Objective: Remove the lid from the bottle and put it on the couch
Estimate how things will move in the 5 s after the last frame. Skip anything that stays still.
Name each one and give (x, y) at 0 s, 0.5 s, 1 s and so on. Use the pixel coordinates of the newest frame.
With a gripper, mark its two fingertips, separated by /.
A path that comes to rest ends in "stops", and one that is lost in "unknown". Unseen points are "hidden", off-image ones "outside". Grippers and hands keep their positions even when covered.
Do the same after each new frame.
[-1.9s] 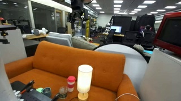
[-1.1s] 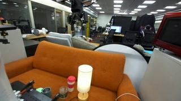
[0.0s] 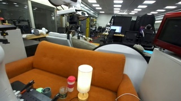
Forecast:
gripper: (79, 39)/(69, 39) (73, 46)/(63, 44) (68, 50)/(58, 48) (69, 50)/(58, 48) (70, 53)/(61, 53) (72, 56)/(63, 57) (71, 55)/(63, 56) (72, 61)/(64, 62) (73, 67)/(65, 67) (73, 67)/(65, 68) (75, 71)/(67, 71)

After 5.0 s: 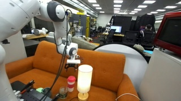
pink-red cup lid: (72, 79) (72, 79) (72, 79) (72, 79) (72, 79) (72, 78) (71, 74) (64, 75) (58, 79) (57, 82) (58, 82)
gripper: (75, 71)/(67, 71) (77, 74)/(70, 74) (77, 74)/(70, 74) (75, 78)/(68, 77) (75, 79)/(68, 79) (76, 78)/(69, 78) (75, 74)/(68, 74) (68, 74)/(61, 74) (62, 78)/(55, 78) (60, 82)/(54, 82) (62, 82)/(56, 82)

